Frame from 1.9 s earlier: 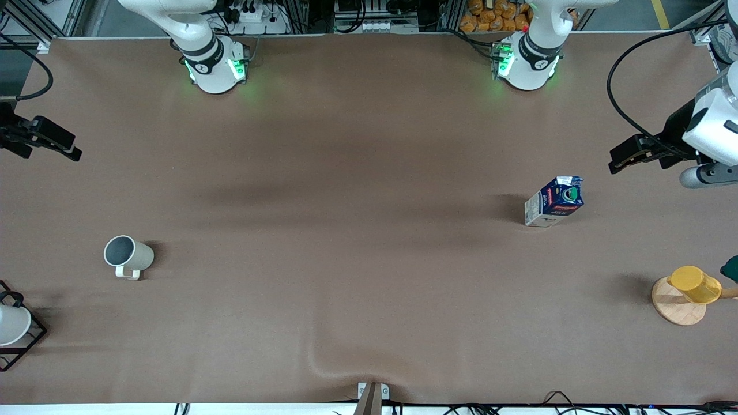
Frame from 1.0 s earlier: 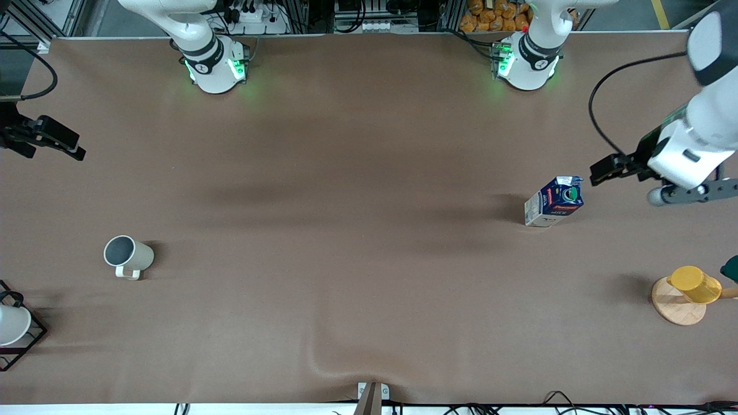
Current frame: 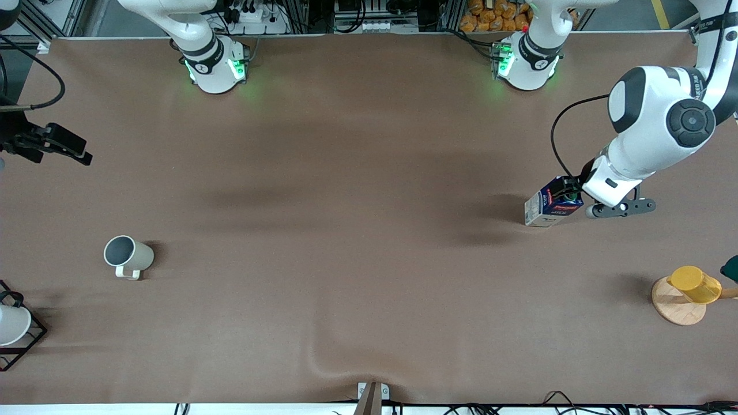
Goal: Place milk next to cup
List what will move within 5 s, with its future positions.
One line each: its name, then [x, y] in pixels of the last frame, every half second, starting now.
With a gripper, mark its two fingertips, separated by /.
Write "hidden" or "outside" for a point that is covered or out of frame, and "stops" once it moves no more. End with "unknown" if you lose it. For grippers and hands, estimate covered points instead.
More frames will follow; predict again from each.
blue and white milk carton: [553, 202] [553, 202] [553, 202] [553, 202] [549, 204] [545, 205] [538, 204] [527, 199] [530, 196] [527, 191] [505, 182]
light grey cup: [128, 255] [128, 255] [128, 255] [128, 255] [128, 255] [128, 255] [129, 262] [135, 277] [199, 278] [271, 260] [310, 245]
robot's left gripper: [554, 196]/[590, 192] [551, 196]/[586, 192] [546, 195]/[580, 192] [549, 195]/[573, 193] [554, 196]/[569, 195] [553, 196]/[569, 196] [538, 187]/[555, 187] [528, 183]/[545, 182] [532, 179]/[549, 178] [525, 171]/[542, 171] [515, 167]/[532, 167]
robot's right gripper: [42, 158]/[88, 160] [67, 165]/[111, 166] [88, 194]/[127, 193] [94, 234]/[128, 230] [117, 242]/[149, 237] [120, 248]/[149, 244] [135, 249]/[139, 249] [141, 268]/[143, 268] [204, 271]/[205, 270] [284, 249]/[285, 249] [329, 245]/[330, 246]

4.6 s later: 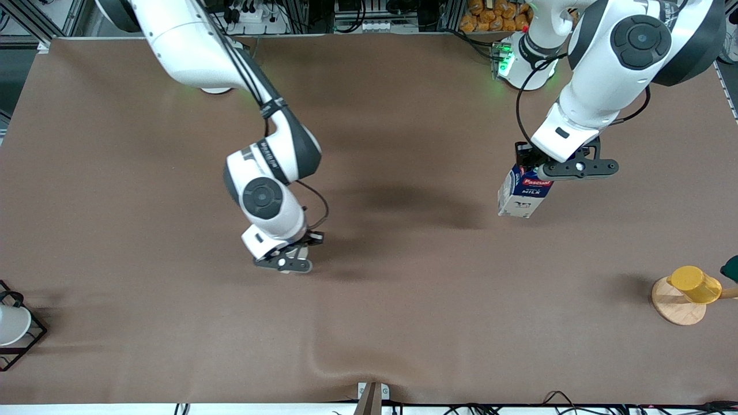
blue and white milk carton: [526, 189] [496, 179] [467, 169] [443, 167] [424, 172] [409, 175] [389, 175] [376, 177] [365, 178] stops
light grey cup: [293, 251] [316, 243] [340, 235] [352, 228] [353, 223] stops
robot's left gripper: [525, 171]/[542, 171] [508, 164]/[525, 164] [466, 151]/[482, 151] [436, 150]/[453, 150] [416, 160]/[433, 158] [405, 164]/[422, 163] [382, 163]/[399, 162] [365, 168]/[381, 167] [351, 171]/[368, 170] [344, 173]/[366, 172] [334, 173]/[369, 170]
robot's right gripper: [302, 243]/[303, 243] [337, 244]/[339, 245] [351, 239]/[352, 239] [364, 223]/[366, 224] [360, 223]/[364, 225] [349, 219]/[370, 234] [288, 221]/[319, 236] [198, 219]/[234, 223] [124, 207]/[163, 204] [77, 193]/[121, 186] [49, 176]/[95, 169]

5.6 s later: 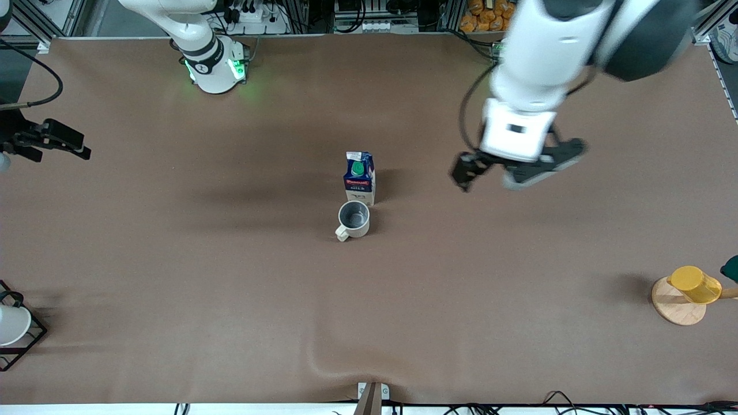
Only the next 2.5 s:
robot's left gripper: [464, 188]/[504, 170] [556, 184]/[599, 166] [589, 178]/[637, 164] [611, 164]/[664, 158] [627, 148]/[679, 147] [623, 147]/[675, 147]
robot's right gripper: [43, 158]/[87, 155] [42, 153]/[87, 151] [36, 152]/[82, 150] [31, 151]/[79, 150] [23, 146]/[72, 146] [23, 146]/[71, 146]

